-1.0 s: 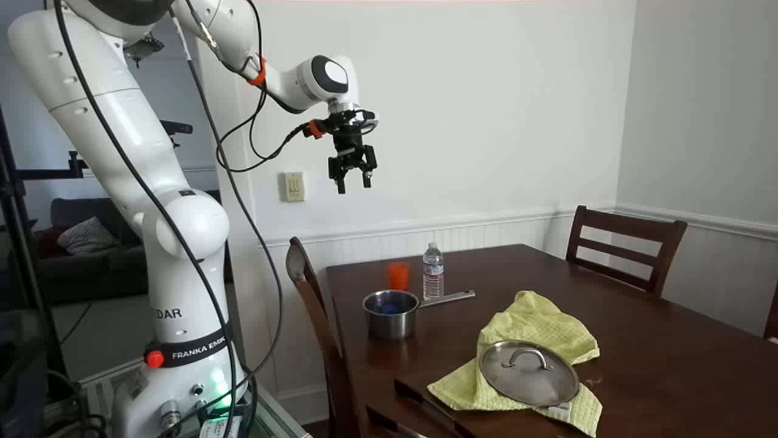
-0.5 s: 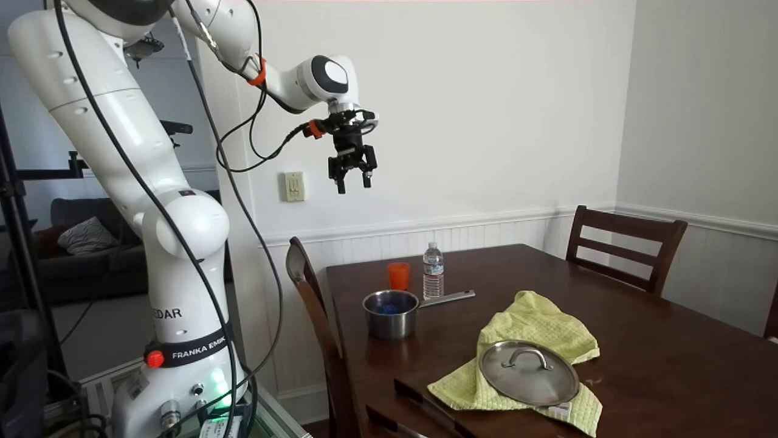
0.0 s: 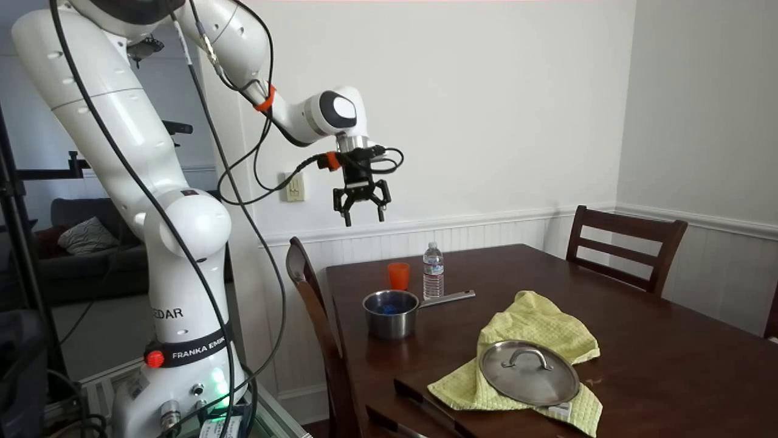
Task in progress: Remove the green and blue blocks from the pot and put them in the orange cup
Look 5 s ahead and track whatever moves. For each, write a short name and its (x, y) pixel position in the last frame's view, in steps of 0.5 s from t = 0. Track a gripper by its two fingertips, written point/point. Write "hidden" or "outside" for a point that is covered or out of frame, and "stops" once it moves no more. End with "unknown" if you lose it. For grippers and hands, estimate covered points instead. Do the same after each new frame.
blue and green stacked blocks: (389, 313) (389, 313) (389, 313) (389, 313) (389, 313) (389, 312) (390, 311) (390, 308) (389, 303) (383, 291) (401, 246)
gripper: (381, 220)/(351, 225) (408, 264)/(376, 268) (407, 268)/(375, 272) (401, 281)/(371, 285) (398, 290)/(368, 292) (408, 302)/(379, 304) (398, 309)/(373, 311) (403, 308)/(381, 313) (397, 309)/(386, 312) (387, 295)/(376, 299) (413, 245)/(402, 250)

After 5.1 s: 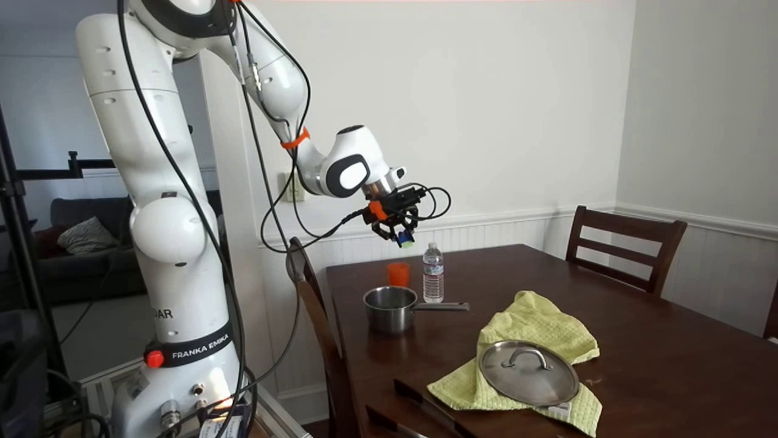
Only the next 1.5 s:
blue and green stacked blocks: (405, 238) (390, 252) (400, 259) (400, 270)
gripper: (412, 241)/(401, 245) (397, 254)/(386, 256) (407, 267)/(397, 266) (404, 256)/(394, 254)

